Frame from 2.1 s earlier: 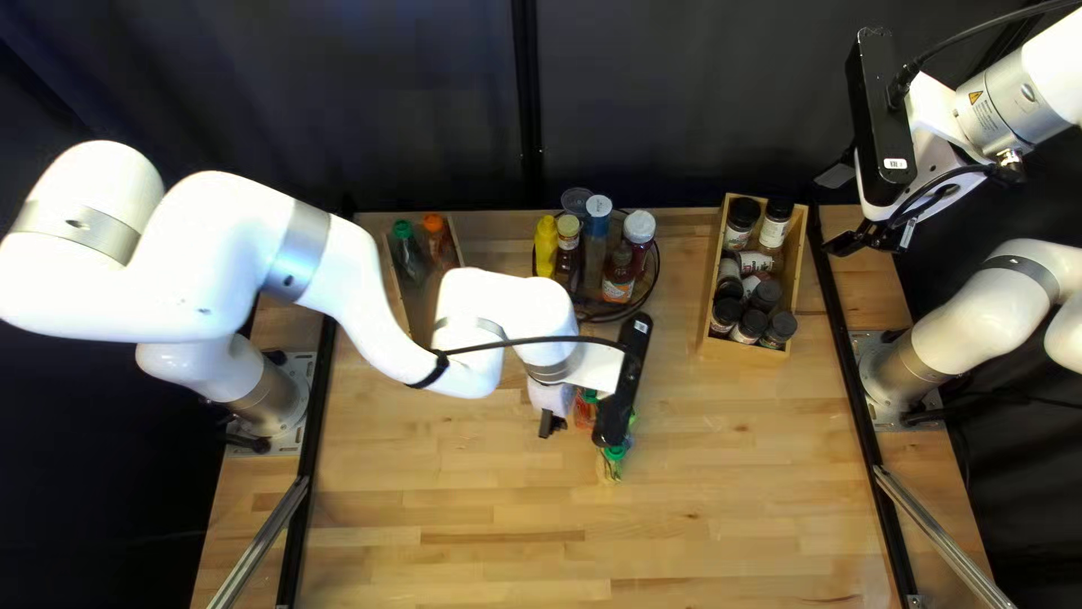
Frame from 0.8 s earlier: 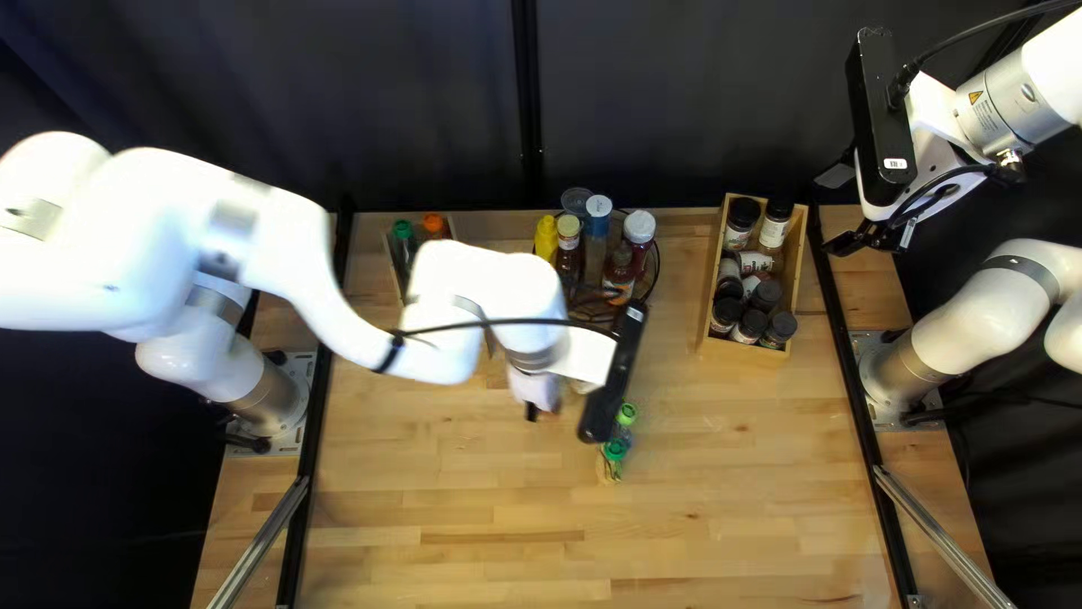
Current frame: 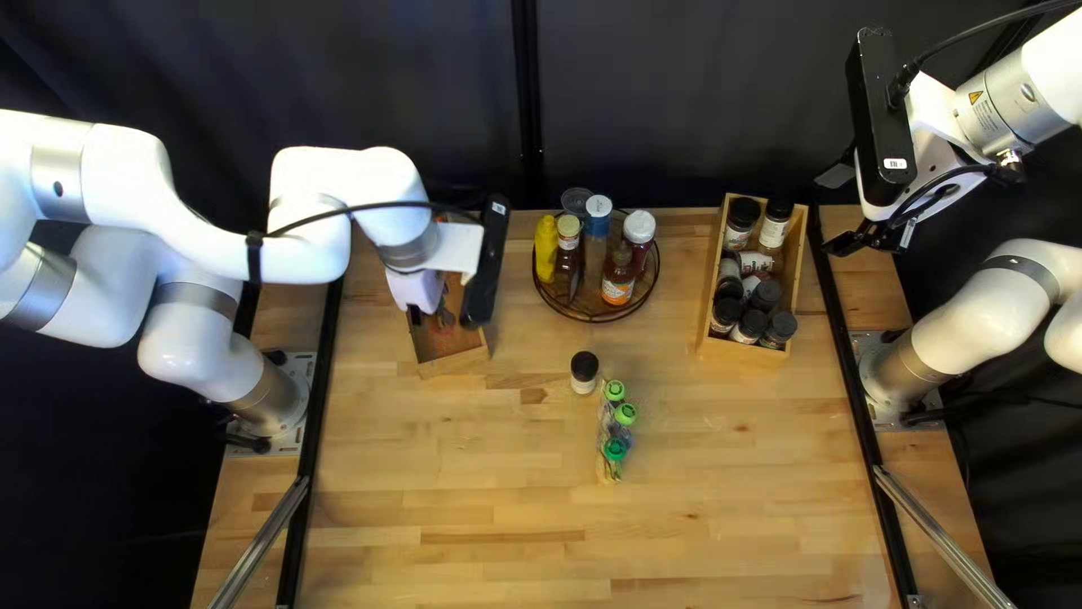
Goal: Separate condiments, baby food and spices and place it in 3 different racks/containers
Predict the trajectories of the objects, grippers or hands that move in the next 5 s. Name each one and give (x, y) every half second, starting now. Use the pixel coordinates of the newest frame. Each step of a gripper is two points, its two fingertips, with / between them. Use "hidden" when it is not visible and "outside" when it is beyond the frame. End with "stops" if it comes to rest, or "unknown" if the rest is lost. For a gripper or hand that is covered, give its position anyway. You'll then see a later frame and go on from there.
red baby food pouch with green cap: (435, 310) (428, 286) (429, 284) hidden (428, 283) (428, 283) (428, 283) (428, 283) hidden (428, 283) hidden
pale baby food pouch with lime cap: (610, 411) (610, 411) (610, 411) (610, 411) (610, 411) (610, 411) (610, 411) (610, 411) (610, 411) (609, 413) (545, 395)
robot's left gripper: (436, 301)/(436, 301) (425, 272)/(425, 272) (426, 243)/(428, 294) (485, 304)/(476, 358) (555, 354)/(532, 408) (585, 343)/(562, 394) (585, 336)/(566, 385) (593, 342)/(571, 391) (627, 363)/(594, 409) (612, 389)/(612, 389) (553, 384)/(553, 384)

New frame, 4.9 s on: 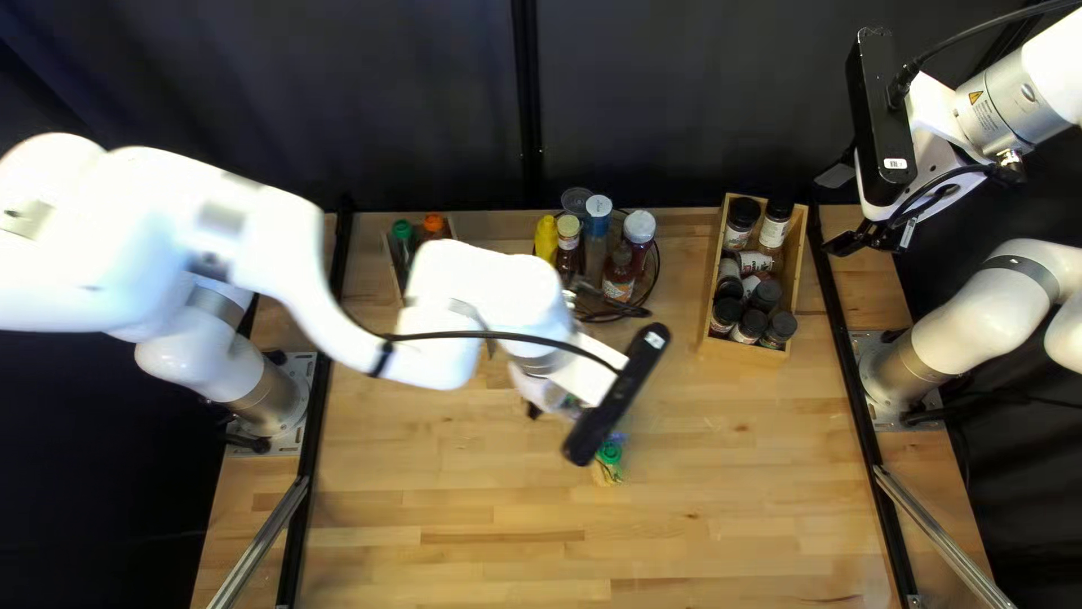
pale baby food pouch with lime cap: (563, 404) (453, 349) (452, 324) (451, 300) (451, 288) hidden hidden (451, 288) stops
yellow baby food pouch with green cap: (607, 464) (607, 464) (607, 464) (607, 464) (607, 464) (607, 464) (607, 464) (607, 464) (607, 464) (578, 465) (484, 435)
robot's left gripper: (569, 388)/(569, 388) (470, 346)/(470, 346) (444, 314)/(444, 314) (446, 286)/(446, 286) (450, 246)/(421, 292) (496, 292)/(467, 342) (567, 378)/(533, 430) (612, 414)/(573, 464) (614, 457)/(614, 457) (603, 458)/(603, 458) (510, 429)/(510, 429)

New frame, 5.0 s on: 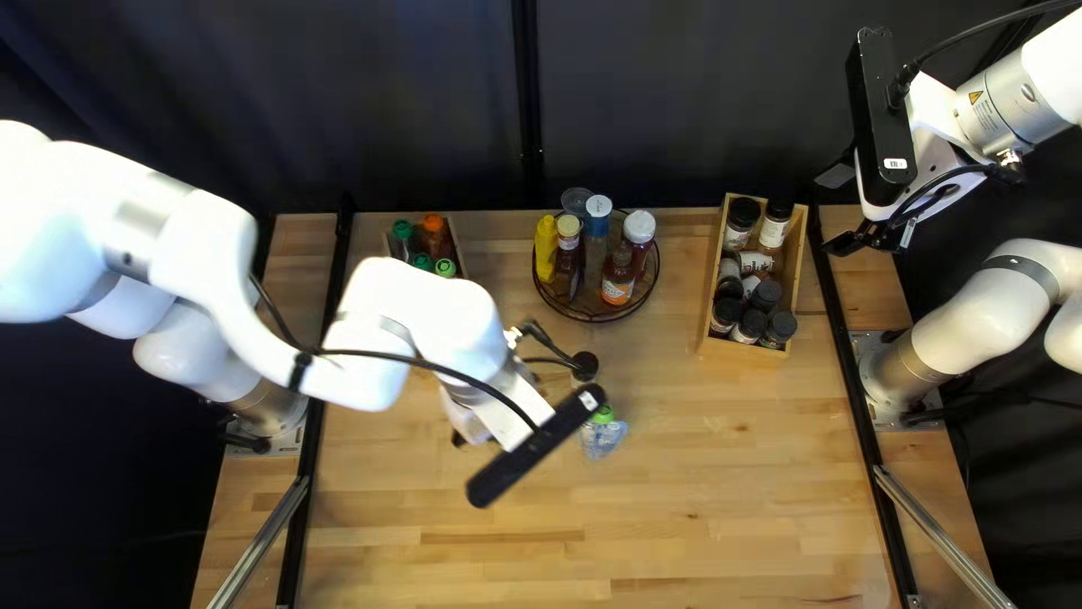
yellow baby food pouch with green cap: (484, 435) (443, 369) (421, 325) (419, 311) (419, 310) (419, 310) (419, 310) hidden hidden hidden (419, 310)
blue baby food pouch with lime cap: (602, 433) (602, 433) (602, 433) (602, 433) (602, 433) (602, 433) (602, 433) (602, 433) (583, 431) (504, 383) (453, 340)
robot's left gripper: (507, 427)/(507, 427) (445, 361)/(445, 361) (421, 306)/(421, 306) (436, 272)/(399, 314) (473, 322)/(436, 367) (551, 387)/(519, 439) (587, 387)/(572, 443) (607, 414)/(605, 425) (591, 416)/(591, 416) (501, 380)/(501, 380) (448, 318)/(448, 318)

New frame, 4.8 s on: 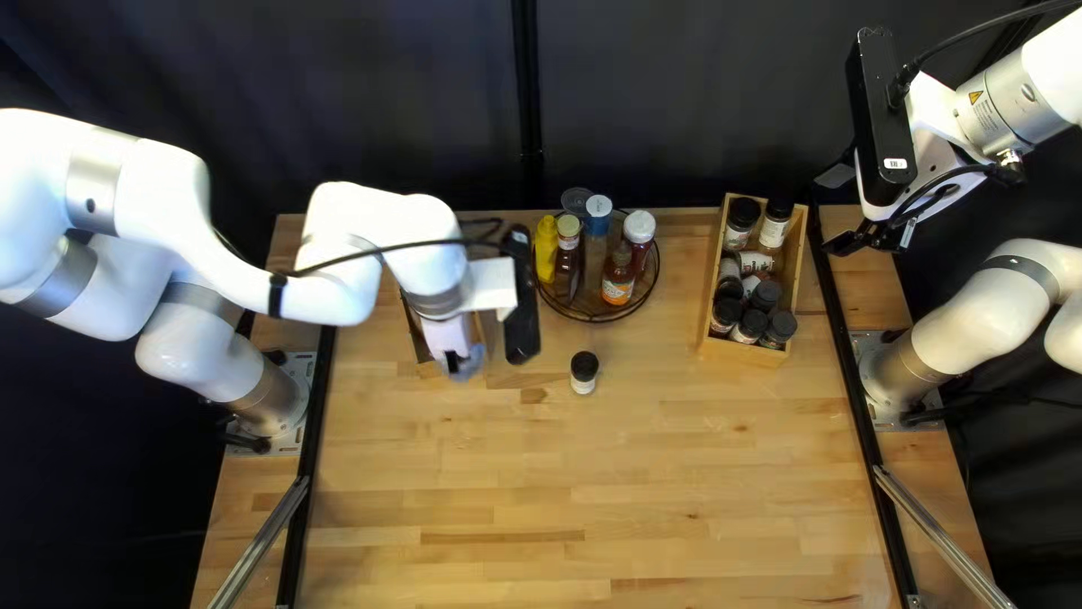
blue baby food pouch with lime cap: (460, 355) (445, 324) stops
robot's left gripper: (460, 344)/(460, 344) (446, 304)/(446, 304) (446, 284)/(456, 336) (455, 282)/(454, 342) (432, 223)/(427, 289) (351, 190)/(350, 259) stops
robot's right gripper: (832, 246)/(824, 181) (832, 246)/(824, 181) (832, 246)/(824, 181) (832, 246)/(824, 181) (832, 246)/(824, 181) (832, 246)/(824, 181) (832, 246)/(824, 181) (832, 246)/(824, 181) (813, 254)/(803, 191) (730, 303)/(713, 242) (667, 379)/(635, 324)

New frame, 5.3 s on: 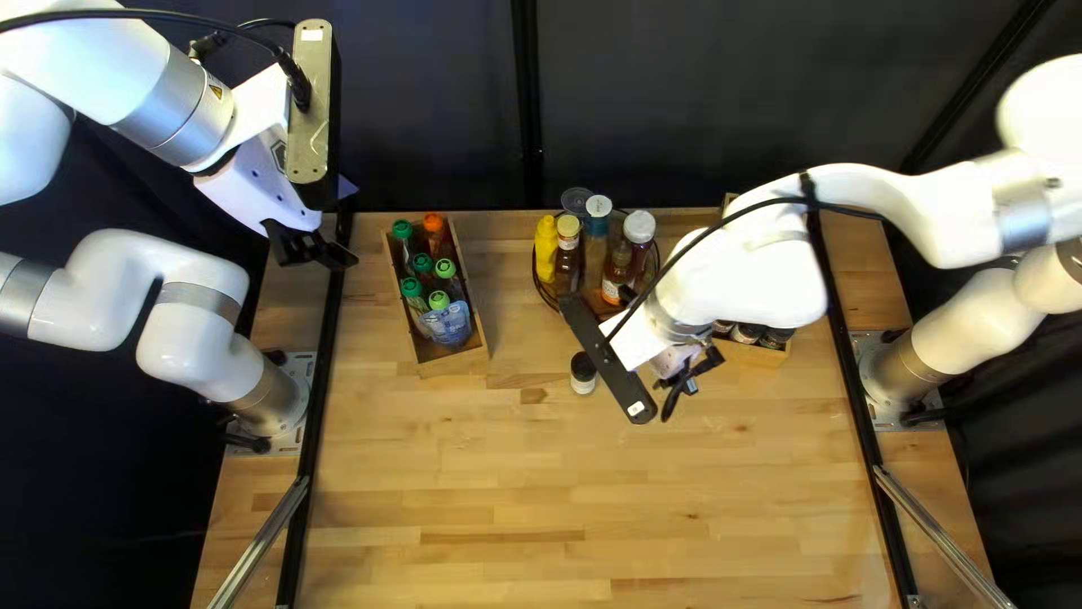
white spice jar with black lid: (583, 372) (583, 372) (583, 372) (584, 371) (624, 345) (710, 288) (739, 247) (748, 247) (768, 266) (776, 281) (779, 289)
robot's right gripper: (659, 379)/(625, 327) (622, 378)/(587, 334) (608, 383)/(575, 340) (585, 364)/(585, 364) (622, 339)/(622, 339) (713, 267)/(713, 267) (751, 226)/(751, 226) (759, 229)/(759, 228) (769, 260)/(758, 211) (767, 266)/(753, 216) (740, 266)/(724, 216)

